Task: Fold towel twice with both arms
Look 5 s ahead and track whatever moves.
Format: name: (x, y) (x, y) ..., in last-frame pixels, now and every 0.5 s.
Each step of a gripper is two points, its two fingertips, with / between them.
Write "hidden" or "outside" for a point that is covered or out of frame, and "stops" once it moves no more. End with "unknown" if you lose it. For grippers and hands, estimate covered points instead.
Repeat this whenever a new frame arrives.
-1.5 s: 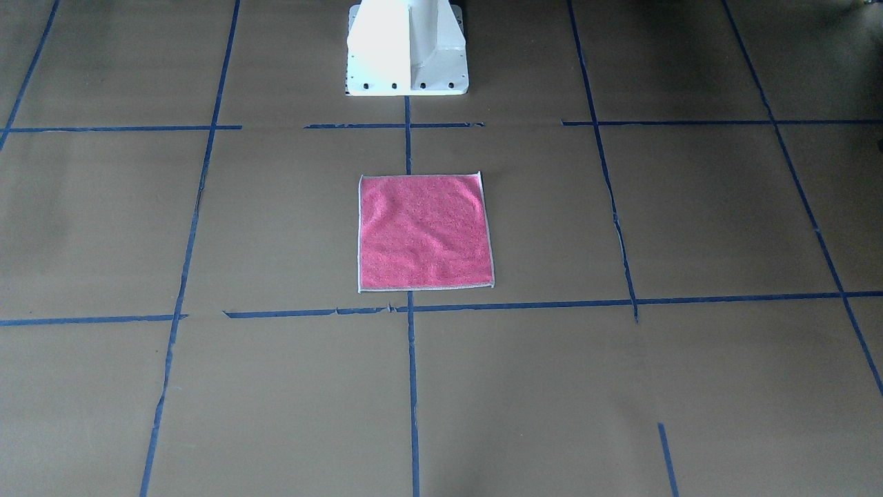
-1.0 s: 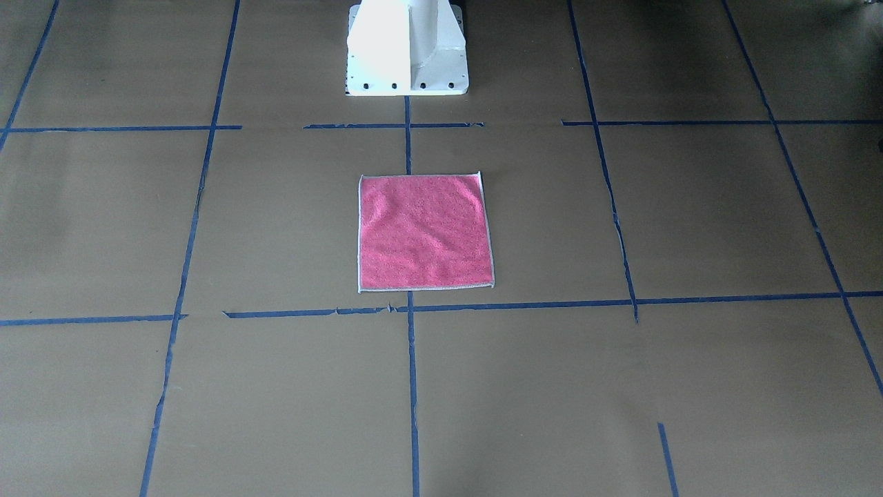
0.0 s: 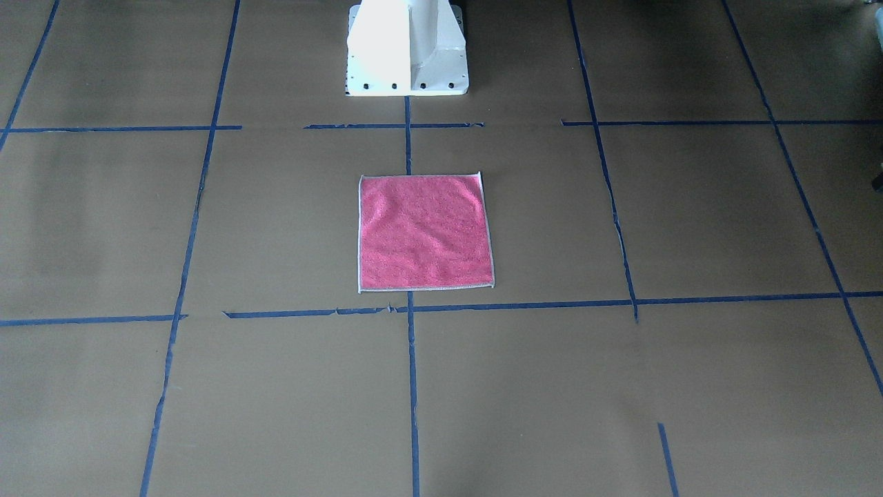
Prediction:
robot's left gripper: outside/(875, 190) (772, 203)/(718, 183) (628, 179)/(579, 168) (518, 172)/(479, 169) (498, 180)/(473, 180) (493, 176)/(471, 176) (486, 177)/(469, 177) stops
robot's right gripper: outside (60, 165)/outside (214, 153)/(160, 157) (314, 154)/(266, 155) (340, 157)/(293, 157) (351, 158)/(305, 159) (353, 158)/(307, 159) (353, 160)/(307, 160) (360, 166)/(315, 166) (369, 176)/(327, 175) (373, 185)/(333, 182)

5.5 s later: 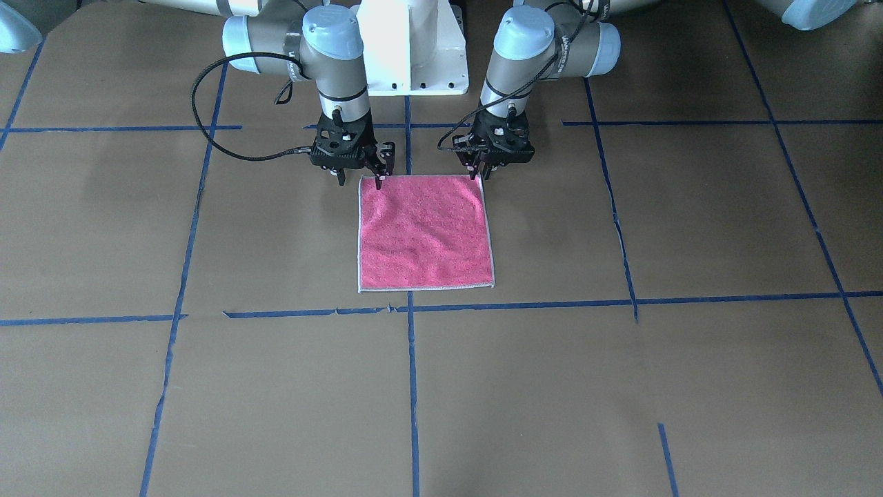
pink and grey towel: (424, 232) (424, 232) (424, 232) (424, 232) (424, 232) (418, 217) (415, 201) (418, 193) (419, 195) (420, 205) (420, 211)
robot's left gripper: (483, 181)/(471, 181) (483, 181)/(471, 181) (483, 181)/(471, 181) (481, 182)/(473, 182) (478, 183)/(478, 183) (476, 182)/(476, 182) (475, 142)/(474, 142) (474, 137)/(474, 137) (475, 167)/(474, 167) (474, 186)/(473, 186) (478, 197)/(478, 197)
robot's right gripper: (378, 185)/(344, 182) (379, 182)/(352, 179) (368, 183)/(361, 182) (366, 182)/(363, 182) (364, 182)/(364, 182) (364, 163)/(364, 163) (359, 133)/(358, 133) (356, 138)/(355, 138) (351, 155)/(351, 155) (349, 171)/(349, 171) (357, 203)/(356, 203)

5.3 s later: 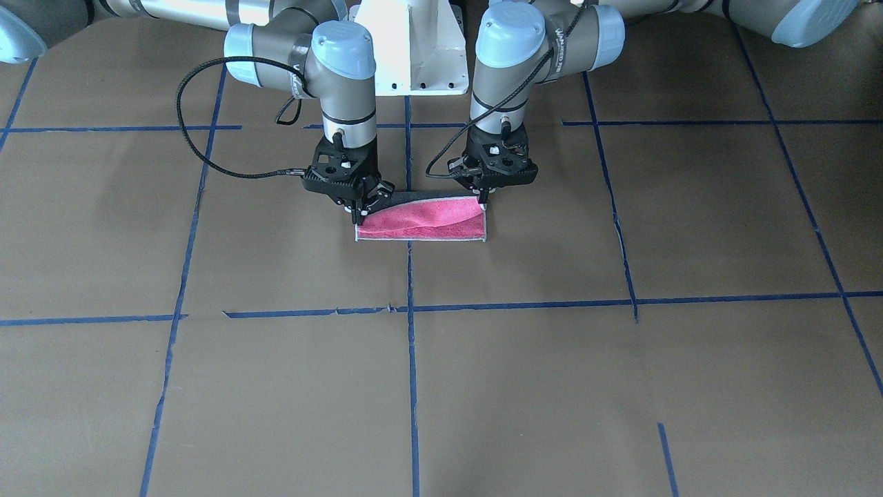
robot's left gripper: (480, 204)/(480, 204) (499, 248)/(482, 249) (526, 259)/(475, 262) (525, 236)/(476, 234) (503, 217)/(467, 218) (495, 213)/(467, 214) (494, 210)/(466, 212) (490, 208)/(465, 209) (491, 207)/(469, 209) (482, 207)/(477, 208) (469, 202)/(468, 202)
robot's right gripper: (358, 221)/(357, 221) (363, 260)/(339, 255) (359, 272)/(306, 265) (314, 265)/(258, 265) (258, 257)/(199, 262) (229, 256)/(169, 264) (227, 257)/(166, 265) (226, 257)/(166, 265) (227, 257)/(166, 266) (227, 258)/(166, 266) (220, 259)/(158, 267)

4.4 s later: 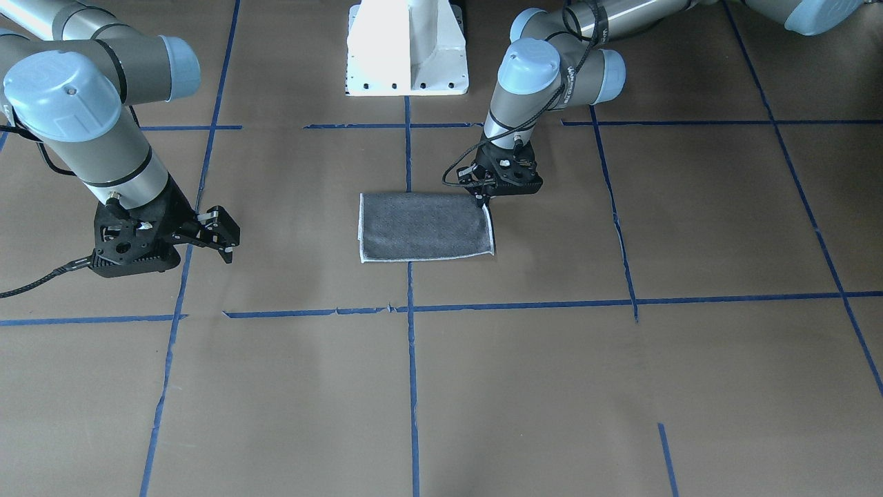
pink and grey towel: (425, 226) (415, 227) (405, 228) (395, 229) (390, 229) stops
robot's left gripper: (484, 208)/(475, 208) (471, 203)/(471, 203) (440, 197)/(439, 197) (393, 208)/(392, 208) (366, 214)/(365, 214) (364, 209)/(351, 210) (401, 205)/(352, 202) (566, 209)/(512, 195) (794, 210)/(735, 190) outside outside
robot's right gripper: (227, 258)/(166, 266) (222, 258)/(161, 267) (201, 261)/(139, 270) (178, 262)/(115, 271) (166, 263)/(103, 272) (165, 263)/(102, 272) (158, 262)/(94, 272) (78, 255)/(11, 269) outside outside outside

